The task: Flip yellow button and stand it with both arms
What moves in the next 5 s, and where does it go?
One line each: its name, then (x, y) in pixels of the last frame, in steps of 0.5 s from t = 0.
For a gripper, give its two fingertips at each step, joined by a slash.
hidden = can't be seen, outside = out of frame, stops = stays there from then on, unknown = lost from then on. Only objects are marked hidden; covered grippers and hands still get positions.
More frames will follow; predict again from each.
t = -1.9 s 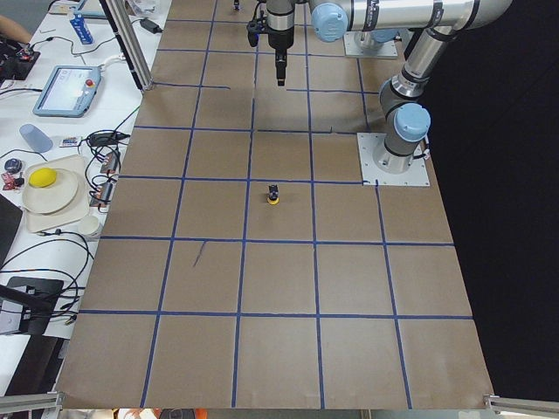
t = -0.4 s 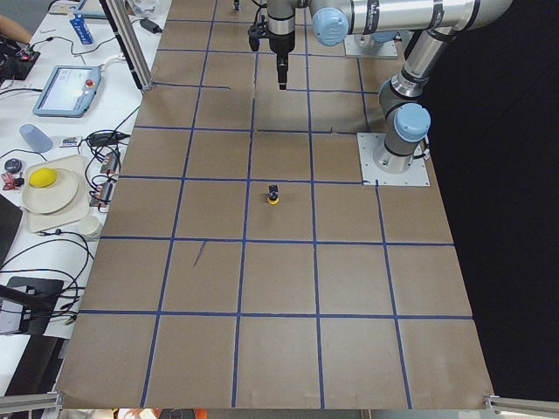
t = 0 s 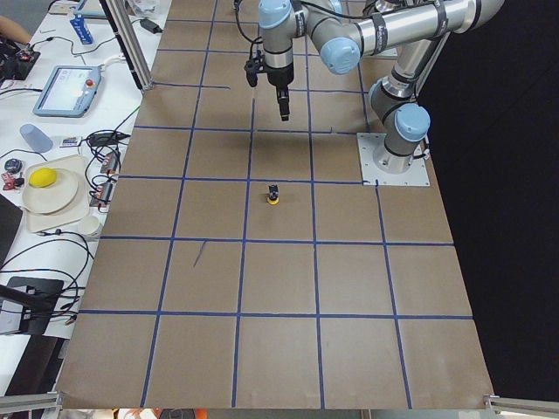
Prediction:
robot's left gripper: (285, 119)/(283, 100) (281, 165)/(278, 144) (275, 187)/(273, 165) (275, 194)/(273, 174) (278, 200)/(277, 182) (279, 201)/(278, 185) (280, 200)/(279, 191) (283, 189)/(282, 180) (277, 145)/(274, 135) (270, 89)/(264, 80) (261, 36)/(253, 27)

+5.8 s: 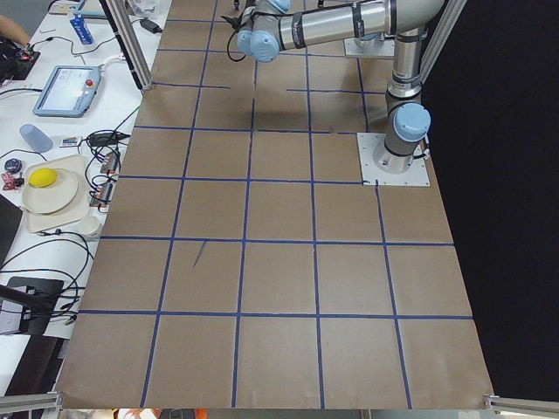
robot's left gripper: outside outside outside outside outside (274, 4)/outside (271, 66)/(260, 46) (273, 87)/(270, 70) (276, 82)/(273, 67) (281, 79)/(278, 63) (284, 82)/(282, 66)
robot's right gripper: outside outside outside outside outside outside outside (278, 1)/outside outside outside (278, 3)/outside

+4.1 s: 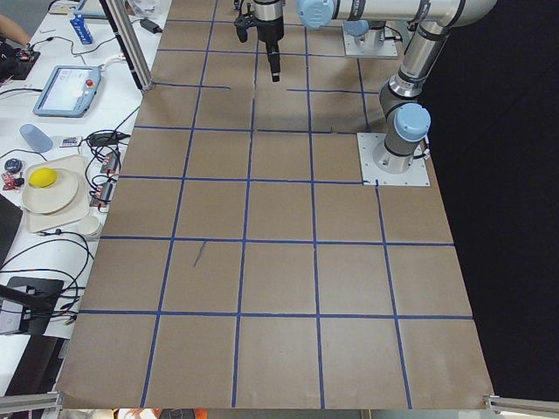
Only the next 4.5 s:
robot's right gripper: outside outside (278, 4)/outside outside outside outside outside outside stops

